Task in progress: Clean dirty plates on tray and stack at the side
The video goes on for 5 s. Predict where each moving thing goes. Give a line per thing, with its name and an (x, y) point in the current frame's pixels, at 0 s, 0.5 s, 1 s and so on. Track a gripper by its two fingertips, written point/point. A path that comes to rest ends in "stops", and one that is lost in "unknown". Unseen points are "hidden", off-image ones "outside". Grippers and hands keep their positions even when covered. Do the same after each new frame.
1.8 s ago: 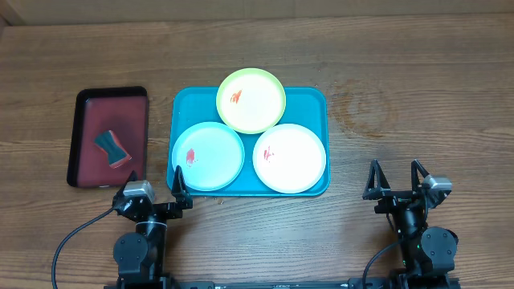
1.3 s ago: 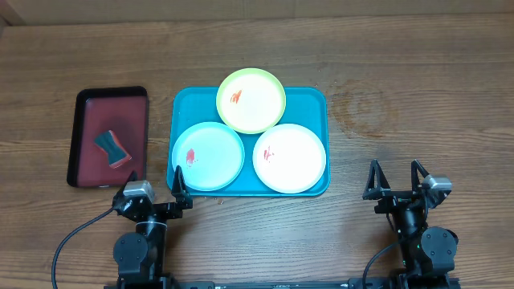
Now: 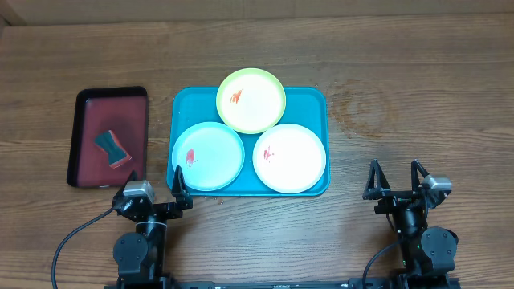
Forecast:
robot's left gripper: (137, 172)/(177, 167) (137, 172)/(177, 167) (137, 172)/(177, 167) (137, 172)/(177, 167) (137, 172)/(177, 167) (137, 172)/(177, 167) (137, 172)/(177, 167) (136, 172)/(177, 167) (144, 156)/(171, 175) (118, 144)/(164, 139) (89, 136)/(129, 112)

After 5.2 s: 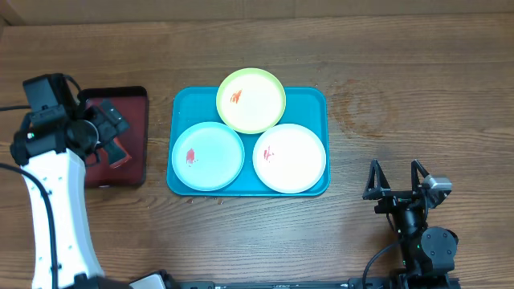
green and red sponge: (112, 149) (112, 149) (112, 149) (114, 149) (115, 149) (117, 149) (119, 150) (121, 150) (105, 130) (98, 117) (95, 108)
robot's left gripper: (82, 147)/(117, 120) (72, 136)/(105, 107) (93, 145)/(120, 122) (109, 156)/(124, 143) (98, 155)/(126, 132) (100, 153)/(117, 140) (118, 160)/(132, 149) (107, 161)/(135, 138) (114, 152)/(114, 152) (98, 117)/(98, 117) (101, 117)/(101, 117)

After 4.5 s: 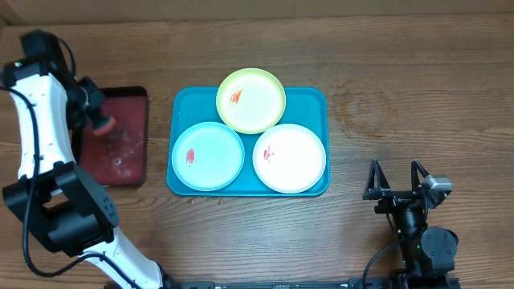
green and red sponge: (98, 117) (95, 108) (112, 132) (133, 110) (187, 138) (213, 157) (214, 159) stops
robot's left gripper: (98, 117)/(98, 117) (101, 117)/(101, 117) (112, 128)/(112, 128) (118, 99)/(118, 99) (209, 144)/(210, 144) (209, 160)/(220, 159) (173, 119)/(212, 110) (159, 123)/(200, 111) (159, 127)/(200, 115) stops
robot's right gripper: (374, 161)/(412, 162) (374, 161)/(412, 162) (374, 161)/(412, 162) (374, 161)/(412, 162) (374, 161)/(413, 162) (374, 161)/(412, 162) (374, 161)/(412, 162) (363, 167)/(388, 155) (360, 160)/(395, 153) (289, 146)/(310, 144) (239, 140)/(257, 136)

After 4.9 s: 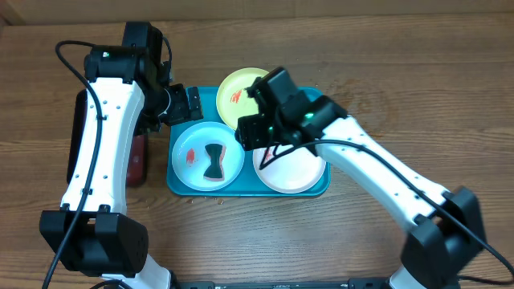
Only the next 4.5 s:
green and red sponge: (214, 161) (214, 161) (214, 161) (214, 161) (214, 161) (214, 161) (209, 163) (190, 151) (202, 150) (183, 149)
robot's left gripper: (158, 128)/(199, 117) (158, 128)/(199, 117) (163, 129)/(194, 120) (188, 159)/(205, 154) (200, 159)/(217, 155) (206, 162)/(219, 160) (207, 164)/(207, 164) (175, 154)/(175, 154) (206, 148)/(206, 148) (170, 156)/(170, 156)
robot's right gripper: (239, 138)/(262, 134) (239, 143)/(255, 140) (235, 151)/(251, 146) (240, 152)/(246, 150) (240, 153)/(246, 151) stops

